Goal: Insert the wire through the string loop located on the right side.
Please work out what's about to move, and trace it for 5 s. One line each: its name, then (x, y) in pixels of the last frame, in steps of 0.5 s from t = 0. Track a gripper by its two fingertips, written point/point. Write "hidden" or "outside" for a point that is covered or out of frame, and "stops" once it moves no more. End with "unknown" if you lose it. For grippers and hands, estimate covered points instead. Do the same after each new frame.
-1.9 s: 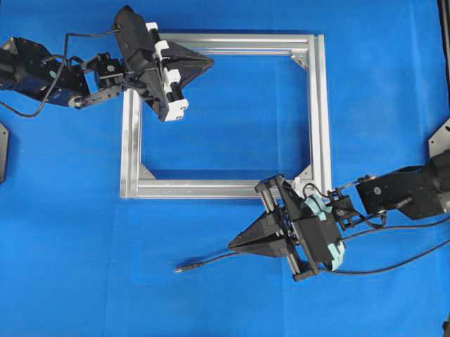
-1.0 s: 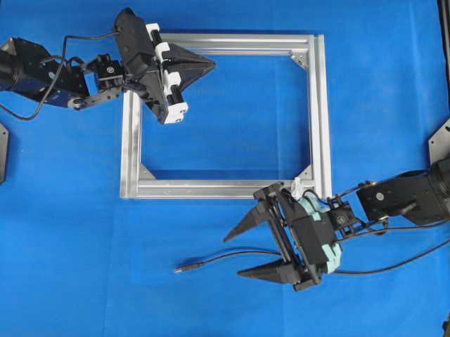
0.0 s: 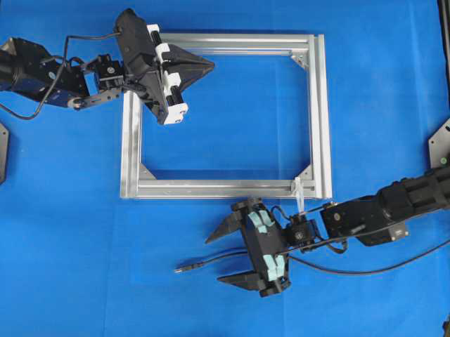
black wire with plug: (313, 265) (313, 265) (313, 265) (313, 263) (311, 261) (311, 261) (311, 261) (327, 251) (363, 224) (379, 209) (379, 192)
robot's right gripper: (211, 282)/(202, 242) (206, 269)/(203, 252) (205, 262)/(205, 261) (205, 263)/(205, 262) (206, 264)/(206, 262) (206, 264)/(205, 262) (206, 264)/(205, 262) (236, 254)/(236, 253) (311, 230)/(311, 229) (347, 217)/(347, 216) (342, 200)/(342, 198)

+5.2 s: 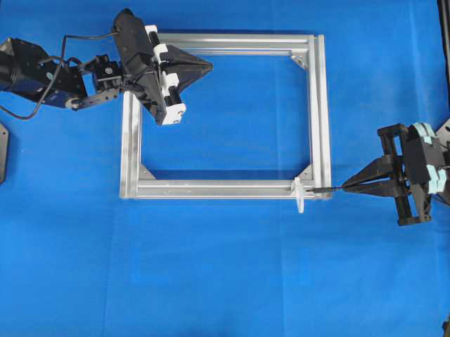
black wire with plug: (378, 184) (378, 184) (378, 184) (378, 184) (378, 184) (375, 185) (367, 189) (359, 193) stops
robot's left gripper: (209, 66)/(210, 69) (209, 66)/(210, 69) (209, 66)/(210, 69) (209, 66)/(210, 69) (209, 66)/(210, 69) (209, 66)/(210, 69) (209, 66)/(210, 69) (213, 78)/(214, 81) (215, 166)/(215, 169) (215, 189)/(215, 192) (269, 184)/(269, 187)
robot's right gripper: (341, 190)/(341, 189) (341, 190)/(341, 189) (341, 190)/(341, 189) (341, 190)/(341, 188) (341, 190)/(341, 189) (332, 191)/(332, 190) (302, 195)/(302, 194) stops

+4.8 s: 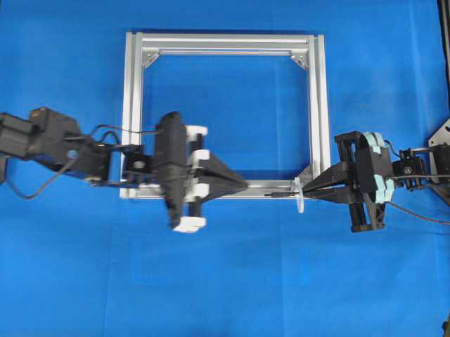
black wire with plug: (359, 193) (359, 193) (359, 193) (359, 193) (359, 193) (359, 193) (359, 193) (359, 193) (359, 194) (357, 196) (340, 200)
robot's left gripper: (244, 185)/(244, 188) (286, 188)/(287, 191) (286, 168)/(287, 215) (281, 175)/(283, 218) (281, 175)/(283, 218) (281, 175)/(283, 218) (281, 177)/(283, 217) (282, 193)/(282, 200) (282, 193)/(282, 200) (282, 193)/(282, 200) (242, 187)/(242, 194)
robot's right gripper: (298, 194)/(298, 193) (298, 194)/(298, 193) (298, 194)/(298, 193) (299, 195)/(298, 193) (298, 194)/(298, 193) (298, 194)/(298, 193) (298, 194)/(298, 193) (299, 195)/(298, 194) (300, 206)/(298, 183) (301, 217)/(297, 172) (300, 217)/(296, 172)

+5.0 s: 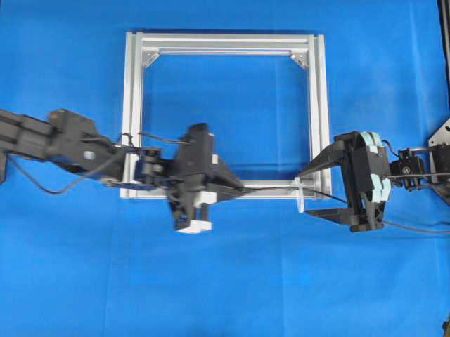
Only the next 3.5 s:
black wire with plug: (340, 200) (299, 204) (287, 201) (283, 198) (291, 195) stops
robot's left gripper: (242, 187)/(242, 194) (164, 177)/(163, 184) (120, 171)/(119, 178) (118, 172)/(117, 179) (119, 155)/(115, 198) (123, 152)/(116, 198) (120, 148)/(112, 195) (119, 148)/(111, 195)
robot's right gripper: (300, 217)/(296, 172) (298, 219)/(293, 174) (296, 219)/(292, 174) (296, 220)/(292, 174) (296, 220)/(291, 175) (299, 214)/(295, 167) (306, 209)/(301, 160) (307, 209)/(301, 160)

